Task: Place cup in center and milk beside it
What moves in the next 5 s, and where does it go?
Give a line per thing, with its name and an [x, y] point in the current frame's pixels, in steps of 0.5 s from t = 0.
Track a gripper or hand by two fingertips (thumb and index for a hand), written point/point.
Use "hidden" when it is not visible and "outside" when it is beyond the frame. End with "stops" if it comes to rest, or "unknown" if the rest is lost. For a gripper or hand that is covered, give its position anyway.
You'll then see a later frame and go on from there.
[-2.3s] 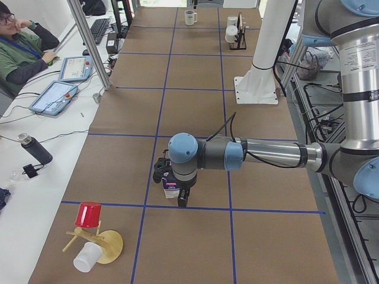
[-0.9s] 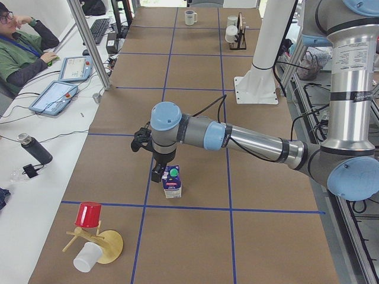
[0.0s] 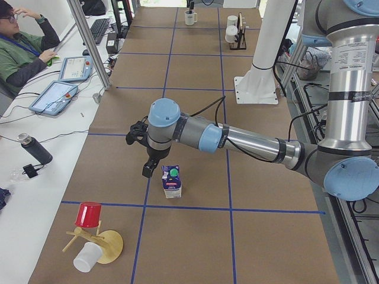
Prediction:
white mug: [191, 18] [191, 18] [191, 18] [184, 16] [174, 13] [172, 32] [172, 50] [180, 64] [188, 78] [191, 83] [190, 83]
robot's right gripper: [191, 15]/[188, 10] [192, 18]/[190, 14] [192, 20]/[192, 18] [188, 18]/[188, 18] [176, 14]/[176, 14] [167, 27]/[167, 27] [173, 54]/[173, 54] [185, 76]/[185, 75] [191, 83]/[191, 83] [190, 86]/[190, 85] [183, 81]/[184, 74]

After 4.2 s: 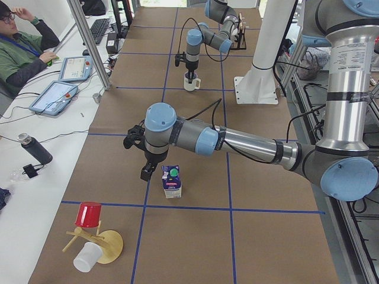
hand on the left: [15, 14]/[11, 11] [15, 15]/[10, 12] [14, 17]/[9, 12] [14, 19]/[9, 13] [15, 21]/[9, 15] [15, 23]/[10, 17] stops
robot's left gripper: [148, 178]/[159, 160] [148, 178]/[159, 160] [147, 178]/[159, 160] [152, 181]/[161, 162] [166, 190]/[169, 169] [169, 193]/[171, 172] [170, 188]/[172, 168] [170, 183]/[172, 165] [170, 187]/[172, 169] [171, 187]/[173, 169] [170, 183]/[172, 171]
robot's right gripper: [190, 84]/[190, 84] [189, 87]/[190, 83] [176, 73]/[177, 66] [158, 42]/[157, 35] [170, 19]/[168, 13] [190, 13]/[190, 7] [194, 9]/[194, 3] stops

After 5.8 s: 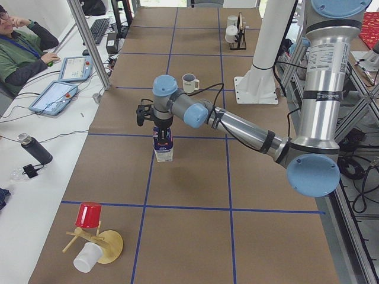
blue and white milk carton: [163, 144] [168, 114] [180, 93] [184, 88] [186, 86] stops
robot's left gripper: [162, 145]/[163, 136] [168, 108]/[167, 101] [181, 89]/[180, 83] [185, 82]/[184, 77] [186, 83]/[185, 78] [185, 79]/[184, 68] [177, 86]/[176, 75] [162, 117]/[166, 105] [152, 169]/[161, 153] [163, 214]/[169, 192] [164, 213]/[170, 190]

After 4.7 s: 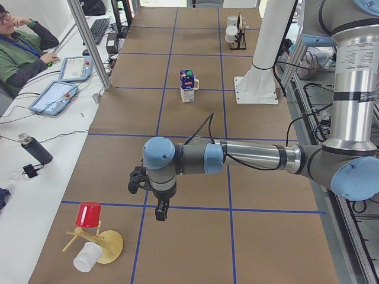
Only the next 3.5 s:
robot's left gripper: [164, 217]/[170, 194] [166, 213]/[172, 191] [172, 216]/[178, 193] [173, 216]/[179, 193] [173, 216]/[179, 193] [175, 217]/[181, 194] [179, 219]/[184, 196] [179, 218]/[184, 195]

